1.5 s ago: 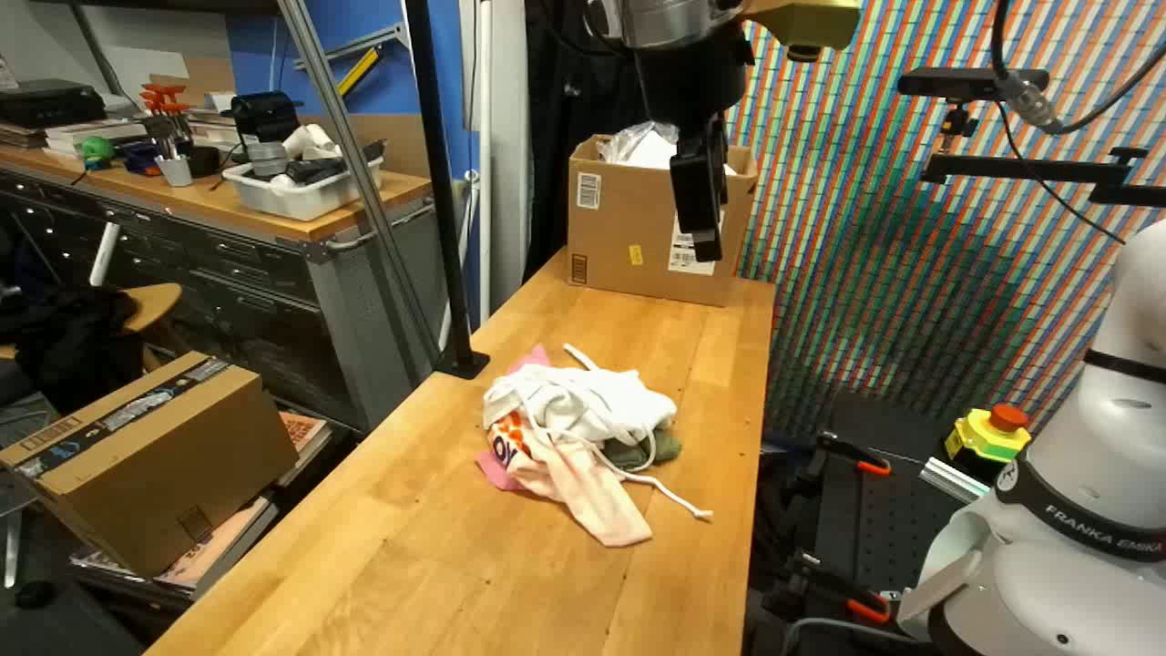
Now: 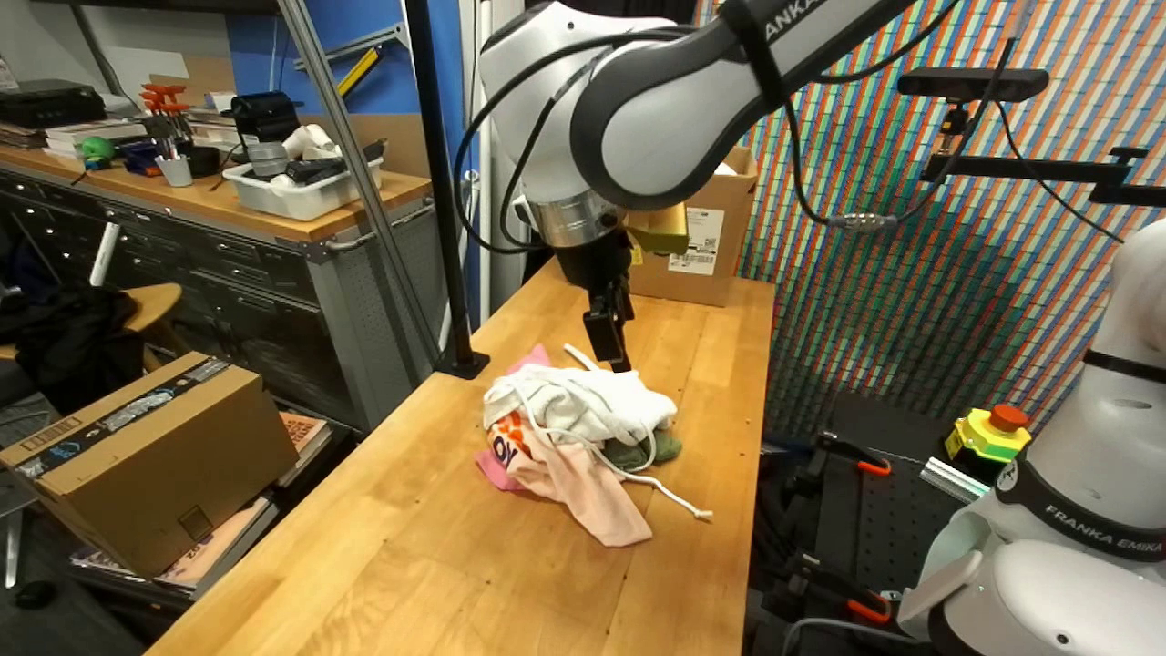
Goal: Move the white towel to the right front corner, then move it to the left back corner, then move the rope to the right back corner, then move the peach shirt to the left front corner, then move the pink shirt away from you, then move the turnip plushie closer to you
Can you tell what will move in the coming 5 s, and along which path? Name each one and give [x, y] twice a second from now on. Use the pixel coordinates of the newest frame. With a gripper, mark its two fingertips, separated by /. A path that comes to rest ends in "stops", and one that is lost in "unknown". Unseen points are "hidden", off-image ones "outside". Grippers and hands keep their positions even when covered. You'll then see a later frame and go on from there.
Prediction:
white towel: [585, 403] [585, 403] [585, 404] [585, 404] [585, 403] [587, 379] [590, 355] [593, 328] [599, 249] [594, 181] [602, 164]
thick white rope: [598, 390] [598, 391] [598, 392] [598, 393] [598, 392] [594, 366] [590, 340] [587, 311] [592, 248] [593, 193] [601, 184]
thin white knotted rope: [610, 446] [610, 446] [610, 446] [610, 446] [610, 446] [610, 440] [609, 434] [608, 427] [606, 411] [607, 423] [609, 430]
gripper: [626, 317]/[623, 365] [608, 356]/[607, 403] [602, 384]/[601, 429] [598, 387]/[595, 430] [596, 397]/[594, 419] [610, 391]/[611, 395] [627, 343]/[627, 347] [621, 269]/[620, 274] [622, 177]/[619, 182] [617, 106]/[613, 109] [624, 77]/[619, 79]

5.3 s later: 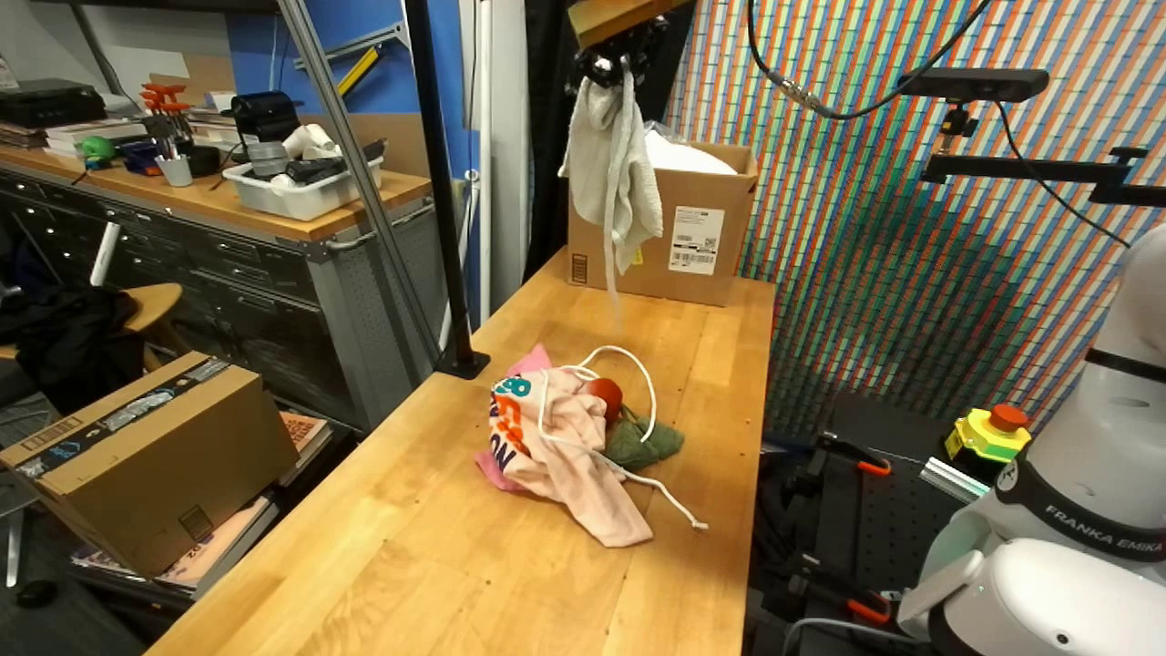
white towel: [612, 168] [652, 198] [684, 220] [692, 261] [697, 305] [697, 317] stops
thick white rope: [609, 191] [634, 229] [675, 265] [692, 284] [704, 302] [705, 324] [703, 335] stops
gripper: [635, 95]/[630, 97] [671, 137]/[667, 139] [703, 162]/[699, 163] [716, 179]/[712, 181] [727, 192]/[716, 199] [739, 188]/[705, 211] [712, 220]/[673, 249] [701, 276]/[665, 304] [708, 300]/[676, 323] [715, 298]/[682, 317] [703, 303]/[669, 320]

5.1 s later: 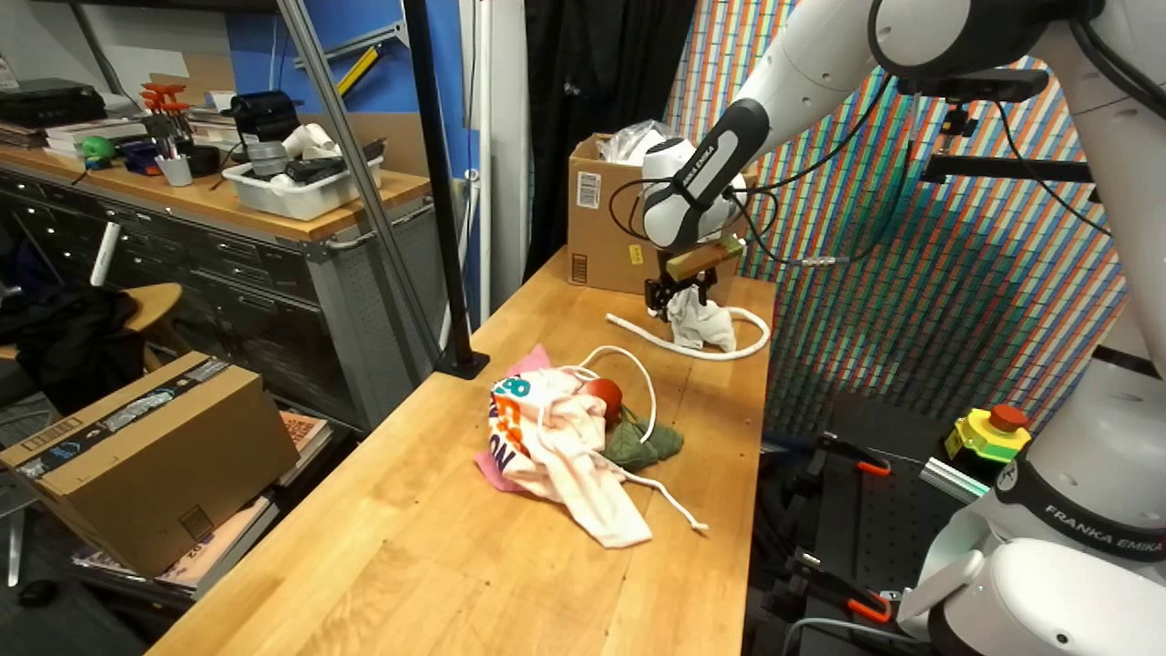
white towel: [696, 321] [696, 321] [696, 323] [694, 323] [677, 306] [655, 282] [633, 255] [604, 245] [570, 259] [546, 294] [514, 343]
gripper: [703, 303]/[668, 320] [710, 299]/[674, 314] [698, 304]/[680, 311] [689, 308]/[686, 309] [676, 283]/[673, 284] [663, 238]/[660, 239] [646, 203]/[642, 203] [615, 186]/[611, 187] [578, 199]/[574, 200] [549, 222]/[544, 224] [510, 258]/[506, 262]

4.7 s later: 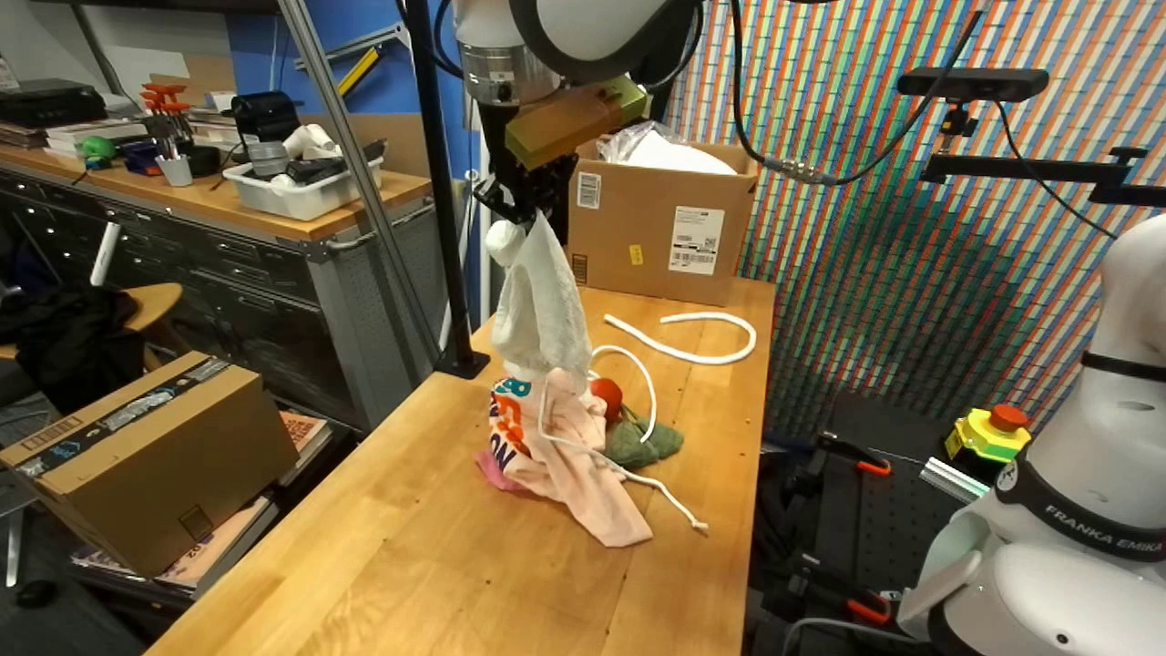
white towel: [539, 306] [501, 362] [463, 417] [407, 478] [339, 543] [302, 575] [291, 581] [298, 591] [308, 595] stops
gripper: [539, 233]/[535, 236] [494, 271]/[490, 275] [455, 333]/[451, 338] [390, 394]/[386, 400] [295, 464]/[290, 471] [266, 482]/[259, 489] [236, 491]/[228, 497] [352, 477]/[315, 518] [408, 430]/[351, 506] [403, 403]/[344, 472] [397, 397]/[343, 466]

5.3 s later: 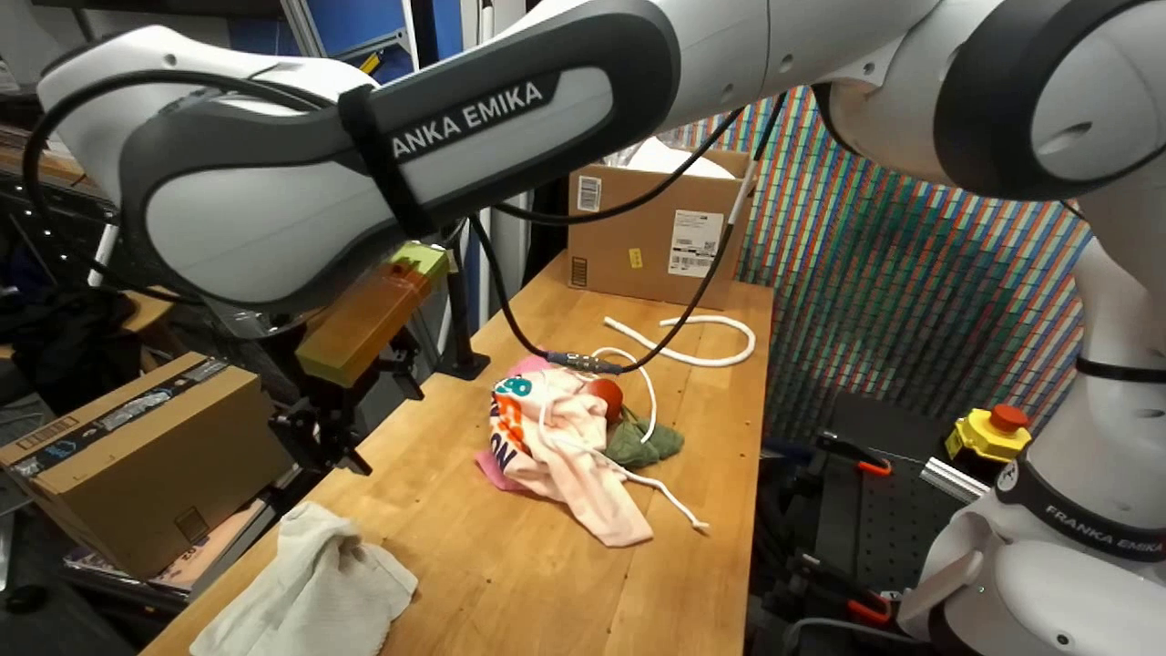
gripper: [414, 396]/[366, 463] [456, 420]/[416, 490] [512, 431]/[482, 499] [557, 400]/[532, 458] [581, 383]/[558, 436] [576, 374]/[550, 423] [565, 363]/[535, 405] [560, 385]/[528, 425] [564, 407]/[533, 448] [567, 409]/[537, 449] [560, 421]/[547, 438]

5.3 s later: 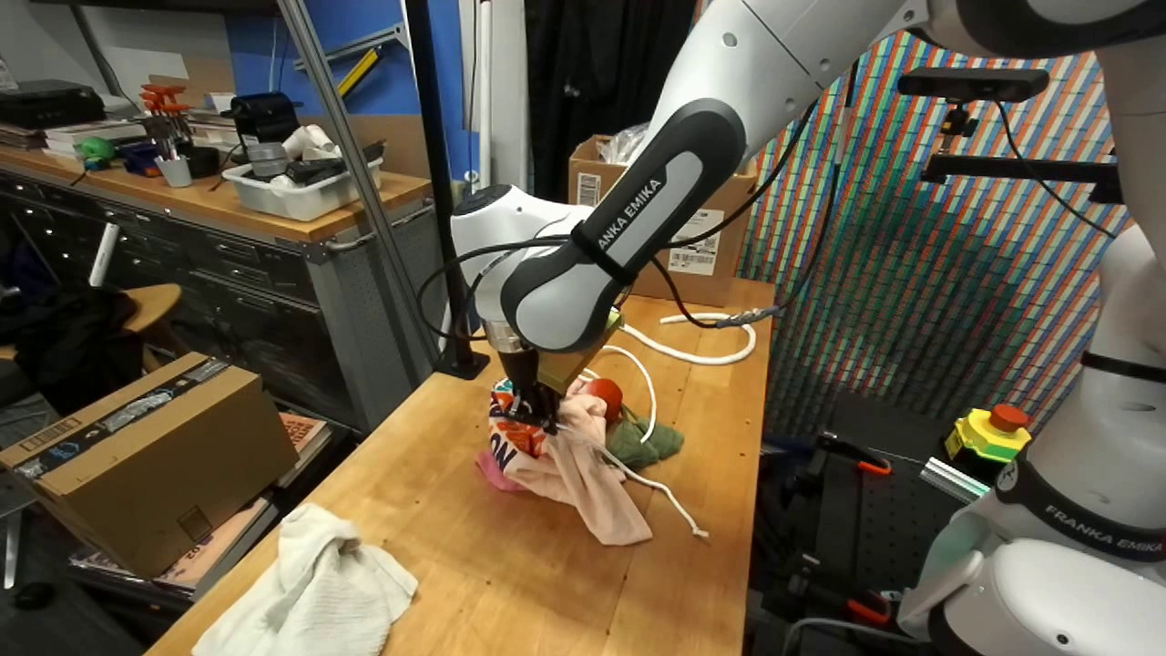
thin white knotted rope: [612, 430] [605, 414] [598, 398] [591, 380] [577, 349] [570, 333] [567, 333] [565, 332] [563, 330] [565, 320] [567, 317]
gripper: [554, 426]/[552, 430] [551, 416]/[548, 420] [542, 371]/[539, 374] [530, 308]/[527, 311] [526, 249]/[523, 252] [531, 224]/[527, 226] [525, 225]/[521, 226] [523, 220]/[519, 221] [524, 218]/[520, 219] [529, 204]/[525, 205] [534, 203]/[530, 204]

